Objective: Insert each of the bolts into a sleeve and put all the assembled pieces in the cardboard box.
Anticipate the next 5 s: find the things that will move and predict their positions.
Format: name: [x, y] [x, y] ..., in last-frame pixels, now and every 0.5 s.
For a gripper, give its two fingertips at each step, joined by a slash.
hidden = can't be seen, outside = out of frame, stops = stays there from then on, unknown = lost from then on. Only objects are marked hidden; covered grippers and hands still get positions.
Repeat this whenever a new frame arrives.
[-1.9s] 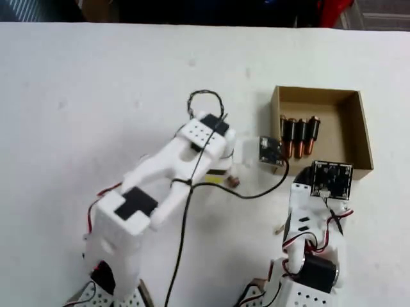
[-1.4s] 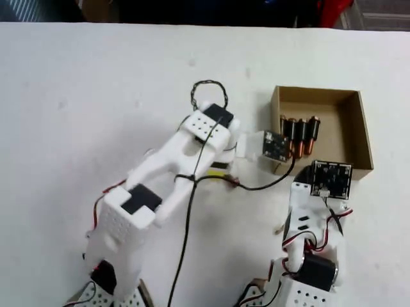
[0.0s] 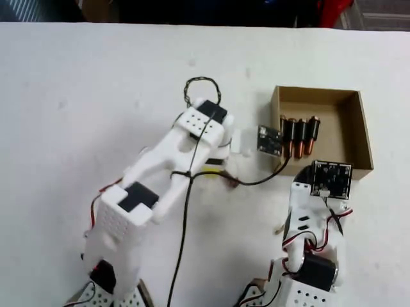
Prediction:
copper bolt: [225, 175] [225, 175] [225, 175] [225, 175] [225, 175] hidden [223, 171] [199, 155] [175, 139] [141, 152] [136, 157]
left gripper: [204, 157]/[206, 174] [208, 158]/[209, 173] [211, 158]/[213, 173] [215, 162]/[215, 177] [225, 166]/[221, 182] [227, 169]/[223, 178] [225, 168]/[223, 176] [200, 149]/[202, 155] [174, 131]/[181, 134] [138, 142]/[146, 143] [133, 148]/[140, 150]
right gripper: [310, 166]/[321, 167] [318, 170]/[329, 172] [327, 175]/[337, 178] [325, 177]/[336, 179] stops

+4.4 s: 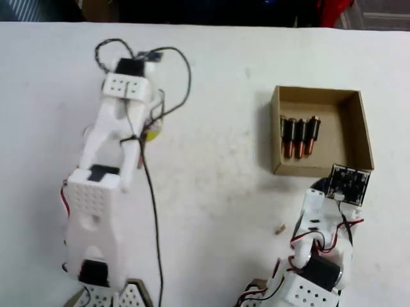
copper bolt: [142, 151] [137, 156] [136, 162] [136, 162] [137, 162] [134, 159] [130, 138] [117, 127] [103, 119] [118, 127] [127, 130]
black sleeve: hidden hidden hidden hidden hidden hidden [243, 169] [223, 174] [197, 180] [193, 183] [192, 182]
left gripper: [139, 141]/[147, 142] [134, 147]/[141, 148] [133, 152]/[141, 153] [133, 152]/[141, 153] [133, 152]/[142, 153] [132, 149]/[140, 150] [127, 133]/[135, 134] [113, 124]/[123, 126] [98, 118]/[110, 120] [112, 124]/[126, 124] [120, 124]/[134, 124]
right gripper: [324, 178]/[334, 180] [324, 178]/[334, 180] [324, 178]/[334, 180] [324, 178]/[334, 180] [324, 178]/[334, 180] [301, 172]/[312, 172] [247, 169]/[259, 165] [215, 173]/[227, 167] [189, 179]/[201, 171] [184, 182]/[195, 174] [183, 181]/[195, 173]

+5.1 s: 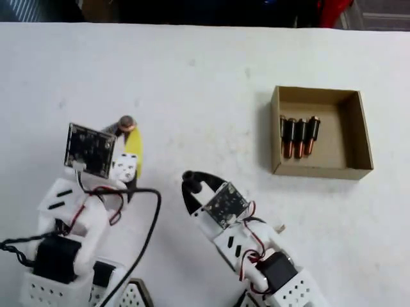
copper bolt: [128, 131] [156, 137] [150, 127] [185, 137] [179, 131] [180, 130] [179, 129] [182, 134] [185, 141] [188, 147] [192, 150]
black sleeve: [192, 182] [197, 164] [185, 164] [186, 164] [187, 163] [188, 161] [188, 161] [189, 161] [190, 161] [193, 160] [194, 159]
left gripper: [120, 123]/[135, 125] [149, 129]/[165, 132] [140, 118]/[160, 120] [177, 127]/[195, 132] [171, 122]/[189, 125] [171, 121]/[190, 124] [170, 120]/[189, 123] [174, 125]/[192, 128] [177, 134]/[193, 137] [181, 139]/[197, 142] [184, 139]/[203, 144]
right gripper: [183, 181]/[195, 173] [190, 162]/[202, 157] [177, 164]/[192, 156] [178, 164]/[193, 157] [179, 162]/[193, 154] [181, 161]/[195, 153] [181, 161]/[195, 152] [182, 160]/[195, 152] [183, 161]/[197, 153] [185, 159]/[199, 151] [186, 158]/[201, 150]

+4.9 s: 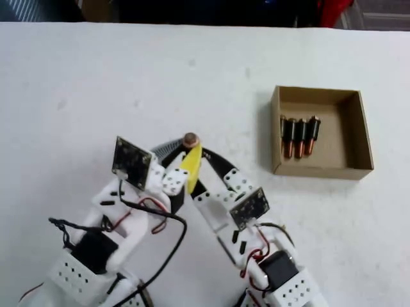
copper bolt: [192, 148] [193, 156] [194, 159] [194, 161] [199, 159] [207, 154] [234, 147] [279, 141] [311, 118] [324, 117] [326, 123]
black sleeve: [194, 159] [194, 159] [194, 159] [194, 161] [199, 159] [207, 154] [234, 147] [279, 141] [311, 117] hidden hidden
left gripper: [184, 140]/[201, 143] [182, 134]/[215, 146] [142, 113]/[160, 119] [95, 115]/[99, 116] [90, 139]/[93, 140] [103, 162]/[107, 163] [112, 188]/[116, 189] [119, 196]/[123, 197] [115, 201]/[119, 201] stops
right gripper: [186, 158]/[201, 150] [184, 158]/[200, 150] [184, 158]/[200, 150] [184, 160]/[199, 152] [189, 158]/[205, 150] [199, 152]/[214, 146] [226, 144]/[242, 141] [270, 137]/[286, 137] [303, 114]/[318, 115] [318, 112]/[331, 114] [322, 116]/[333, 119]

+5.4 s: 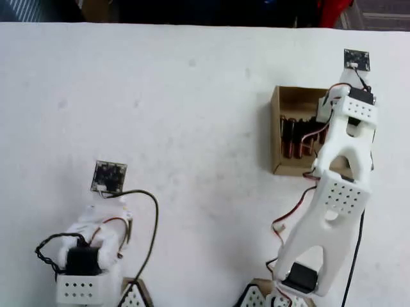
right gripper: [320, 120]/[331, 122] [318, 120]/[331, 122] [322, 110]/[336, 113] [327, 95]/[342, 98] [336, 70]/[352, 74] [357, 15]/[377, 17] [329, 30]/[345, 30] [302, 86]/[314, 87] [291, 141]/[302, 141] [281, 155]/[291, 155] [279, 156]/[289, 157]

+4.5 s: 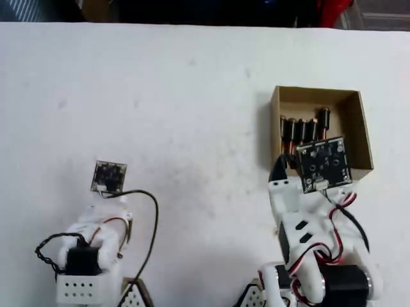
right gripper: [281, 155]/[291, 155] [279, 156]/[289, 157] [281, 158]/[290, 159] [283, 158]/[291, 157] [273, 162]/[279, 161] [263, 180]/[268, 179] [266, 195]/[271, 194] [269, 209]/[274, 209] [277, 210]/[282, 210] stops

